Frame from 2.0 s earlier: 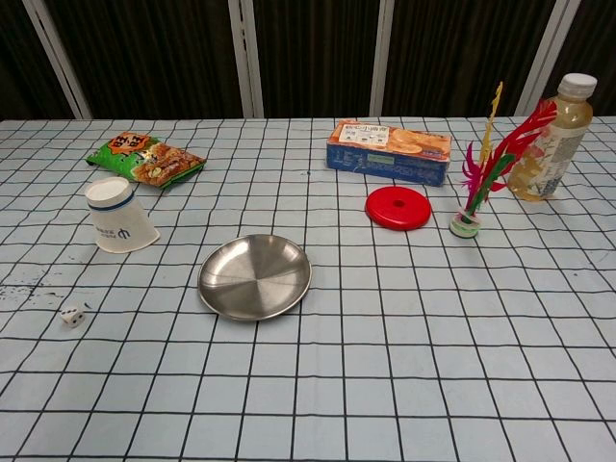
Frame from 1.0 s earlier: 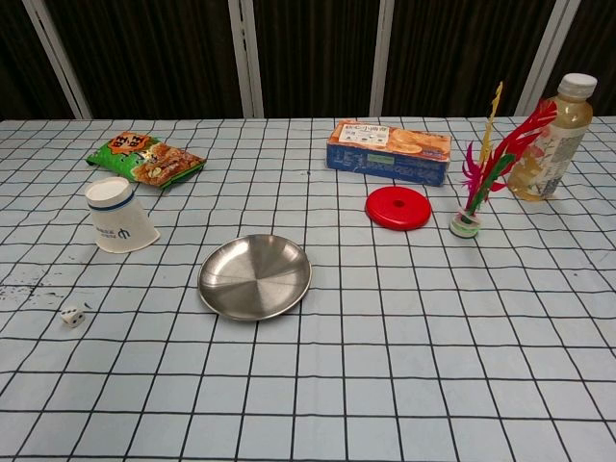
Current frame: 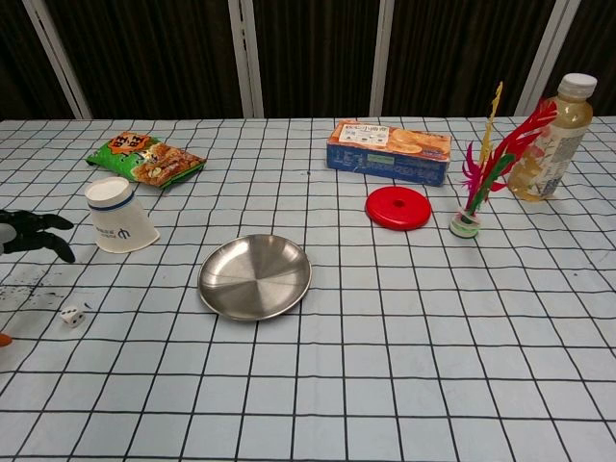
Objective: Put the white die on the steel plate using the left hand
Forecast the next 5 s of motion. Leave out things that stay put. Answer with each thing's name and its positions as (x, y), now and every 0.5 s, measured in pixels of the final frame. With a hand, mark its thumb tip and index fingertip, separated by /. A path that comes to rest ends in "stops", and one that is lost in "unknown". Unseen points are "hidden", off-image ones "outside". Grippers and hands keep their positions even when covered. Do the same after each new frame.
robot hand with orange thumb: (10, 341)/(72, 261) (44, 346)/(101, 276) (40, 308)/(83, 263) (43, 319)/(83, 278) (43, 324)/(78, 287) (56, 324)/(84, 292) (58, 329)/(83, 301) (59, 331)/(80, 305) (57, 334)/(75, 310) (62, 327)/(75, 310) (69, 317)/(82, 300)

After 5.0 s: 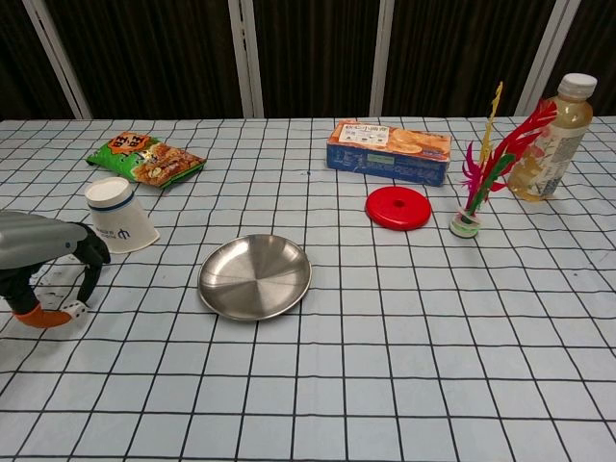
white die: (75, 311) (109, 277) (206, 244) (237, 257) (250, 261) (251, 271) (241, 271) stops
robot hand with orange thumb: (69, 317)/(82, 300) (101, 284)/(115, 266) (202, 251)/(210, 235) (233, 264)/(241, 248) (247, 268)/(254, 252) (249, 281)/(263, 258) (233, 284)/(269, 231) (202, 228)/(235, 159) (57, 206)/(99, 138) (78, 215)/(112, 129) (89, 220)/(110, 146)

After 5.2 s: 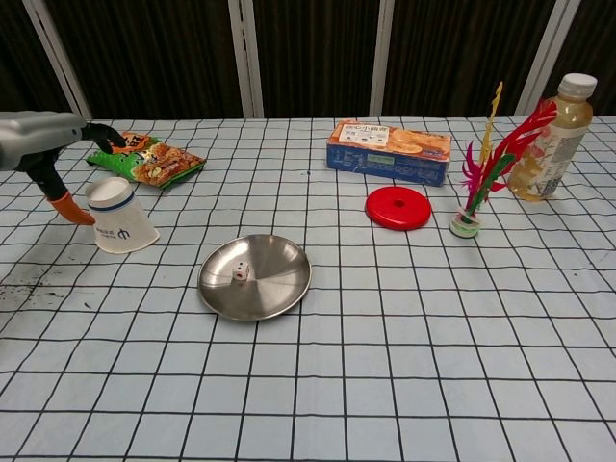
white paper cup: (119, 217) (119, 217) (121, 217) (117, 219) (129, 192) (174, 190) (232, 220) (247, 246) (259, 260) (276, 272) (266, 261)
round steel plate: (255, 277) (255, 277) (255, 277) (255, 277) (255, 277) (255, 277) (255, 277) (255, 277) (260, 280) (271, 288) (268, 283)
robot hand with orange thumb: (93, 222)/(110, 153) (105, 216)/(116, 175) (111, 211)/(118, 178) (109, 213)/(111, 180) (120, 185)/(120, 151) (165, 183)/(167, 147) (226, 213)/(231, 176) (244, 241)/(250, 203) (260, 258)/(266, 219) (277, 270)/(282, 229) (265, 260)/(272, 219)

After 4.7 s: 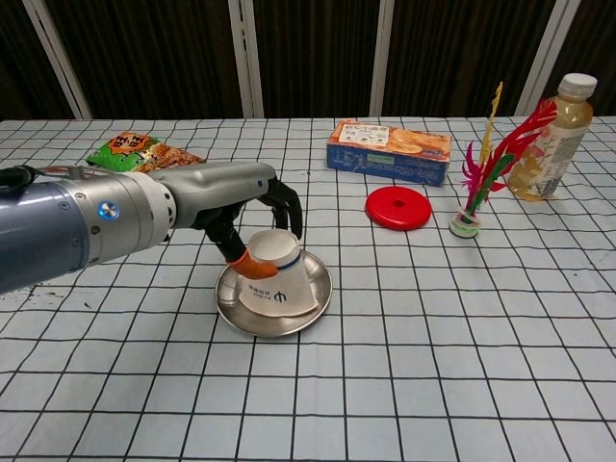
white paper cup: (276, 275) (259, 251) (273, 266) (266, 281) (246, 265) (252, 252) (258, 271) (249, 276) (254, 263) (263, 249) (221, 223)
round steel plate: (273, 292) (264, 278) (273, 289) (275, 295) (260, 287) (254, 282) (257, 290) stops
robot hand with orange thumb: (276, 271)/(282, 231) (257, 252)/(265, 211) (273, 268)/(283, 226) (264, 281)/(275, 239) (243, 267)/(257, 225) (249, 259)/(263, 216) (253, 276)/(271, 232) (244, 279)/(261, 236) (253, 268)/(265, 225) (263, 253)/(273, 210) (218, 226)/(227, 183)

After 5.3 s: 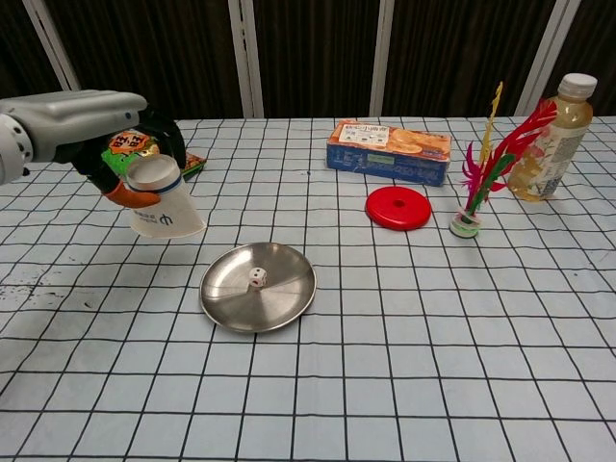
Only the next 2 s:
white paper cup: (163, 197) (105, 214) (120, 221) stops
robot hand with orange thumb: (159, 199)/(167, 158) (102, 210)/(104, 176) (90, 222)/(116, 153) (56, 215)/(98, 104) outside

